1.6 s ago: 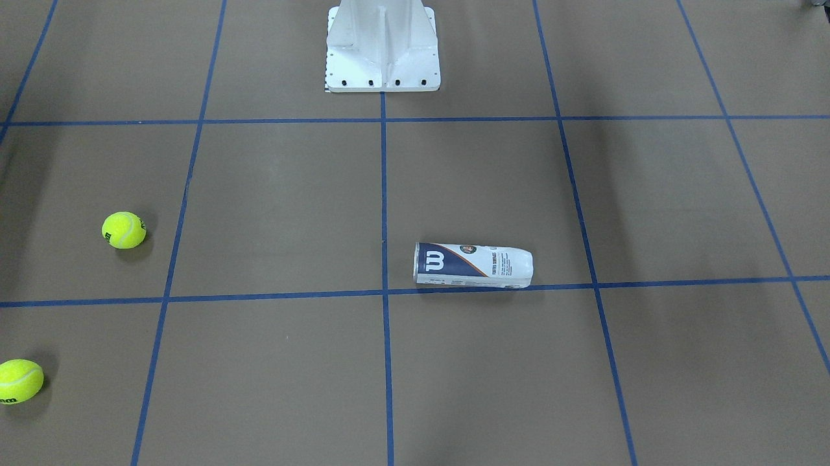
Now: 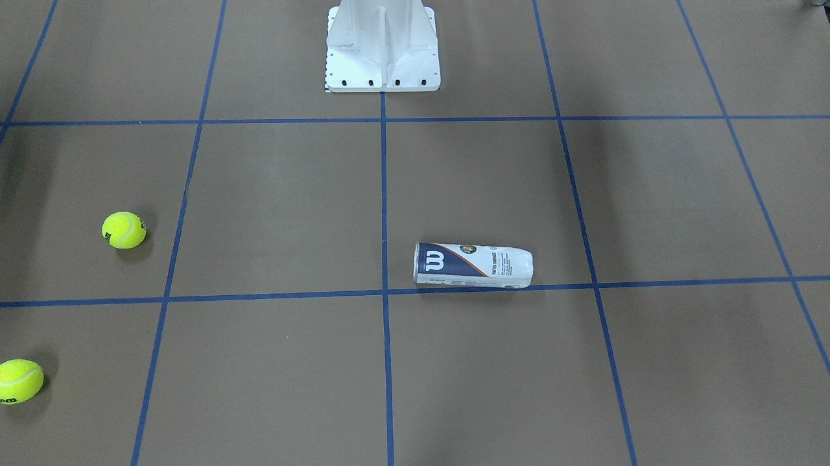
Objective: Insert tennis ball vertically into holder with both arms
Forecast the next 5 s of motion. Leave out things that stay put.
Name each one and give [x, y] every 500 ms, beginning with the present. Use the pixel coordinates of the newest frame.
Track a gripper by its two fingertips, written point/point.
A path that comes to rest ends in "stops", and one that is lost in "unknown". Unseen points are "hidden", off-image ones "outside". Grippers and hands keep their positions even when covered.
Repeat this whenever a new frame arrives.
robot's left gripper: outside outside outside [802, 267]/[737, 222] [638, 287]/[586, 236] [510, 274]/[480, 228] [464, 265]/[455, 220] [438, 276]/[436, 234] [428, 274]/[428, 234] [425, 272]/[424, 233] [423, 276]/[421, 237]

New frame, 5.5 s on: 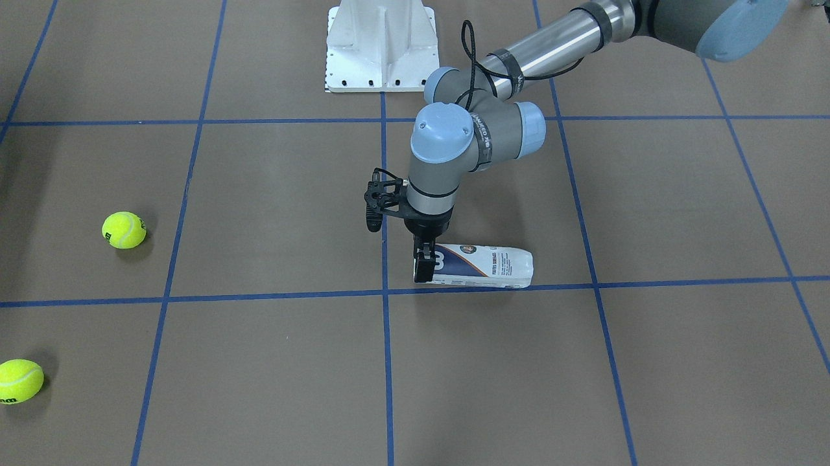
white tennis ball can: [473, 265] [473, 264] [470, 263] [458, 264] [433, 258] [378, 237] [333, 212] [317, 205] [324, 211] [344, 226] [363, 239]
robot's left gripper: [420, 282]/[419, 243] [418, 281]/[418, 244] [420, 282]/[419, 247] [418, 281]/[417, 249] [372, 278]/[374, 245] [319, 248]/[319, 213] [264, 199]/[261, 160] [268, 176]/[257, 132] [339, 232]/[309, 189] [356, 249]/[326, 210] [369, 246]/[339, 208]

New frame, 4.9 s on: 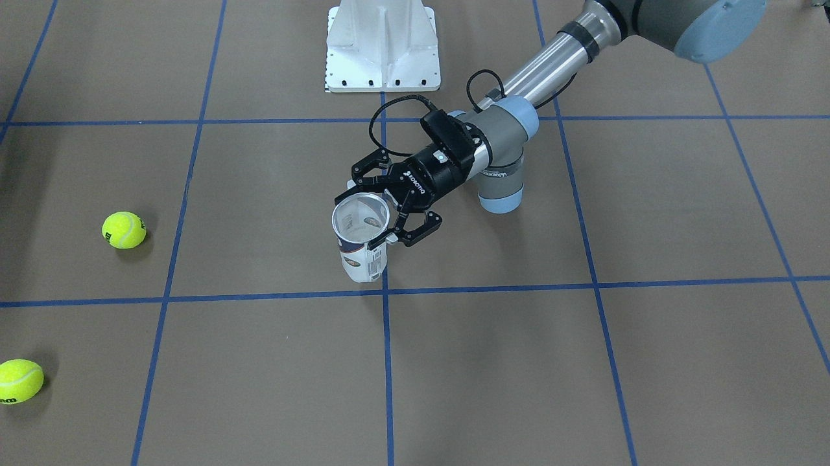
white tennis ball can: [362, 238] [373, 242] [384, 246] stops
robot's left gripper: [366, 245]/[337, 207] [393, 258]/[362, 222] [396, 260]/[362, 222] [396, 258]/[361, 218] [397, 258]/[360, 216] [391, 253]/[356, 213] stops
robot's right gripper: outside outside outside outside outside outside outside outside [86, 252]/[37, 252] [141, 242]/[94, 241] [146, 235]/[100, 235]

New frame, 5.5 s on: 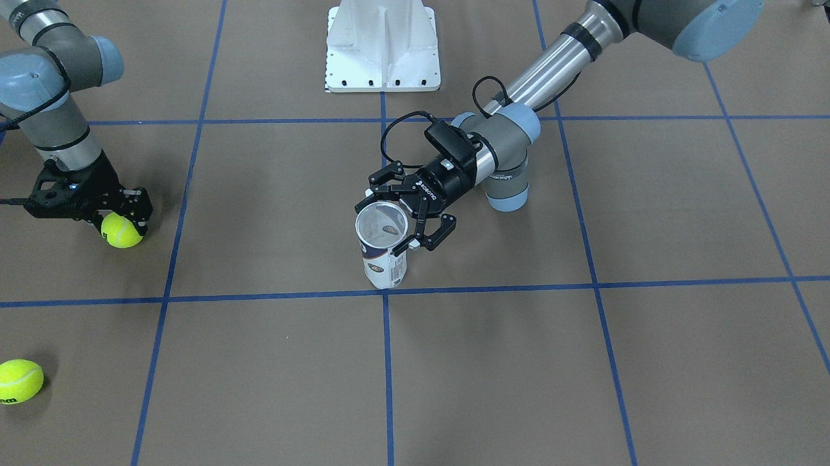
yellow tennis ball: [122, 229] [163, 225] [205, 220] [267, 201] [329, 183] [361, 193] [383, 211] [382, 229] [382, 248] [381, 266] [382, 267]
robot's right gripper: [145, 235]/[112, 235] [163, 236]/[129, 237] [232, 226]/[194, 226] [298, 191]/[257, 190] [352, 184]/[309, 179] [397, 218]/[354, 207] [404, 221]/[363, 210] [400, 223]/[359, 211] [407, 223]/[351, 207] [408, 221]/[350, 206] [385, 225]/[325, 213]

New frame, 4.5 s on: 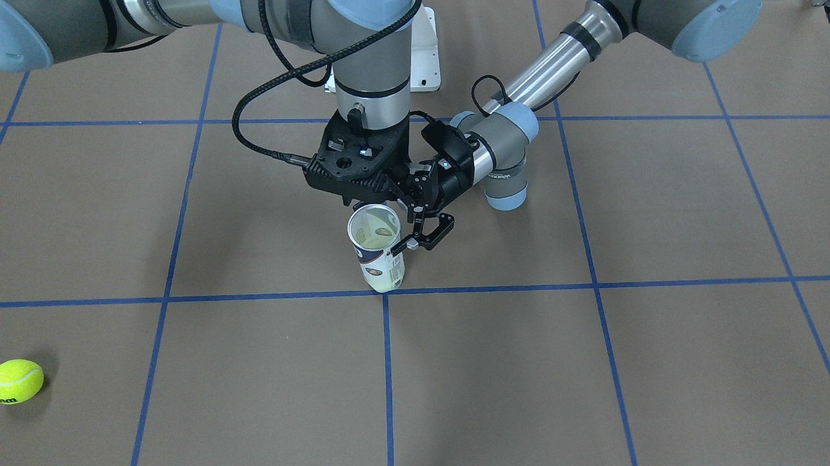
yellow tennis ball: [19, 381] [19, 381] [19, 381] [19, 381] [19, 381] [19, 381] [19, 381] [18, 382] [18, 382] [22, 387] [102, 366]
robot's right gripper: [408, 221]/[350, 206] [383, 225]/[323, 214] [296, 266]/[232, 260] [145, 312]/[77, 316] [59, 364]/outside [31, 372]/outside [29, 377]/outside [45, 378]/outside [48, 377]/outside [51, 387]/[9, 391] [113, 383]/[72, 382]

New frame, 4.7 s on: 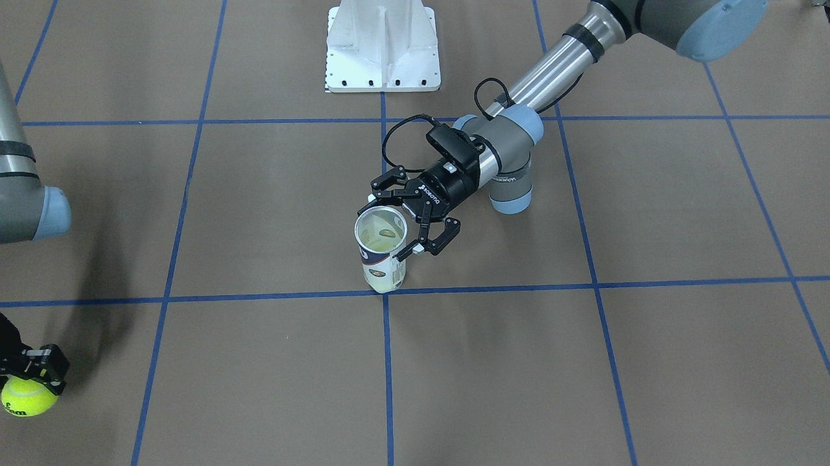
yellow tennis ball: [30, 392] [136, 354] [243, 303] [349, 223] [370, 209] [375, 221] [379, 238] [381, 247] stops
robot's left gripper: [395, 258]/[359, 220] [395, 257]/[359, 219] [394, 257]/[359, 219] [392, 255]/[357, 217] [392, 255]/[357, 216] [392, 255]/[357, 217] [392, 255]/[357, 217] [392, 254]/[356, 215] [387, 245]/[350, 204] [407, 250]/[365, 207] [534, 326]/[480, 286]
robot's right gripper: [63, 392]/[21, 395] [147, 372]/[107, 369] [276, 309]/[238, 298] [376, 235]/[338, 220] [395, 221]/[357, 207] [404, 221]/[349, 203] [405, 219]/[350, 202] [395, 219]/[337, 206] [304, 240]/[237, 234] [72, 291]/outside outside

